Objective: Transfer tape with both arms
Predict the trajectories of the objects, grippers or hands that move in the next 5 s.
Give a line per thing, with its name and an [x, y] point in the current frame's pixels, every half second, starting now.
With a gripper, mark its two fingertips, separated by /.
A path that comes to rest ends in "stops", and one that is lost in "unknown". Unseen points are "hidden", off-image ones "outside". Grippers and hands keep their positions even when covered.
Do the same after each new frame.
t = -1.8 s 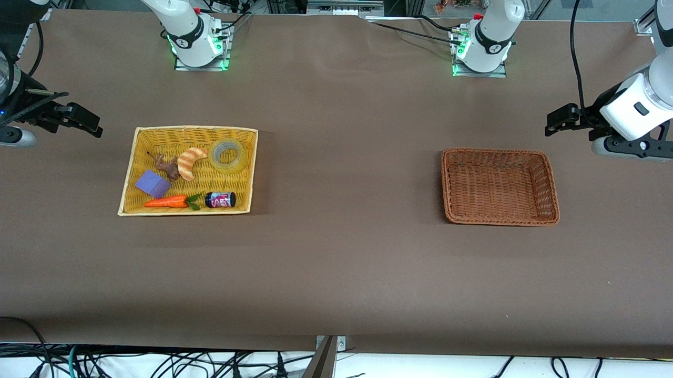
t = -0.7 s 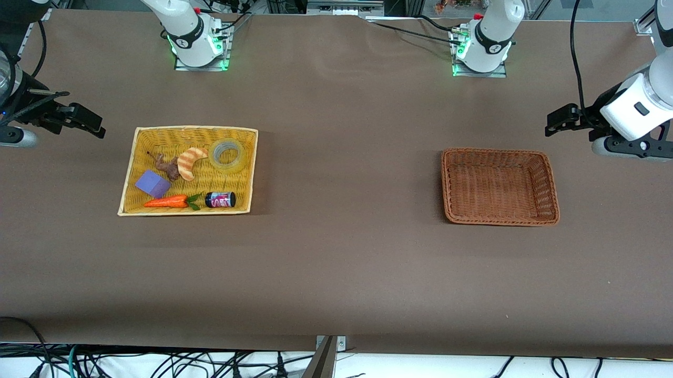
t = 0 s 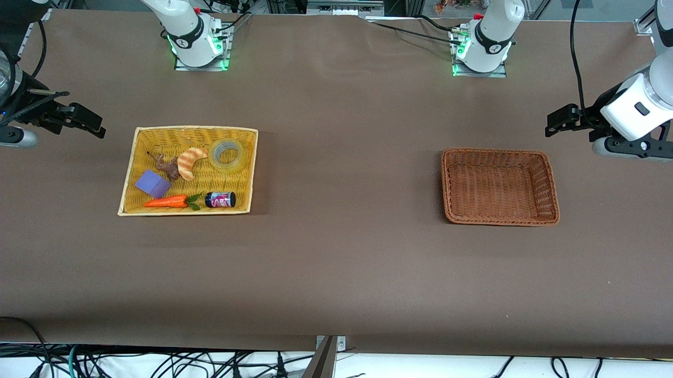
yellowish tape roll: [227, 155] [227, 155] [227, 155] [227, 155] [227, 155] [227, 155] [223, 155] [254, 157] [312, 159] [351, 168] [369, 172]
robot's left gripper: [547, 132]/[588, 137] [547, 133]/[588, 137] [547, 133]/[588, 137] [547, 133]/[588, 138] [547, 133]/[588, 138] [548, 133]/[588, 138] [548, 133]/[588, 138] [549, 134]/[589, 139] [546, 133]/[587, 139] [515, 163]/[552, 169] [470, 174]/[502, 177]
robot's right gripper: [62, 130]/[101, 134] [63, 129]/[103, 133] [96, 131]/[134, 132] [195, 159]/[227, 156] [192, 161]/[220, 155] [198, 160]/[222, 155] [209, 158]/[215, 157] [211, 158]/[218, 157] [294, 159]/[301, 159] [350, 169]/[356, 170] [327, 169]/[352, 173]

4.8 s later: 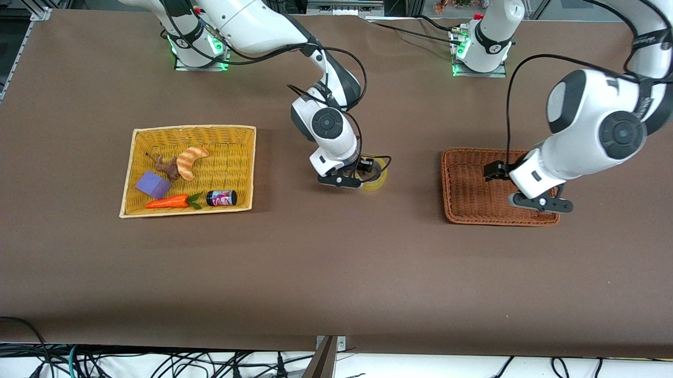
yellowish tape roll: [369, 172] [369, 172] [369, 172] [369, 172] [369, 172] [373, 174] [423, 173] [467, 177] [491, 184] [495, 189] [496, 189]
robot's left gripper: [488, 177]/[522, 182] [434, 171]/[465, 172] [380, 166]/[408, 164] [368, 169]/[395, 167] [369, 172]/[392, 171] [378, 175]/[384, 175] [429, 171]/[437, 172] [509, 180]/[517, 183] [502, 190]/[508, 192] [504, 194]/[512, 197] [509, 188]/[532, 195]
robot's right gripper: [346, 170]/[362, 172] [270, 180]/[301, 183] [154, 192]/[191, 196] [71, 153]/[110, 153] [75, 125]/[116, 124] [69, 128]/[110, 127] stops

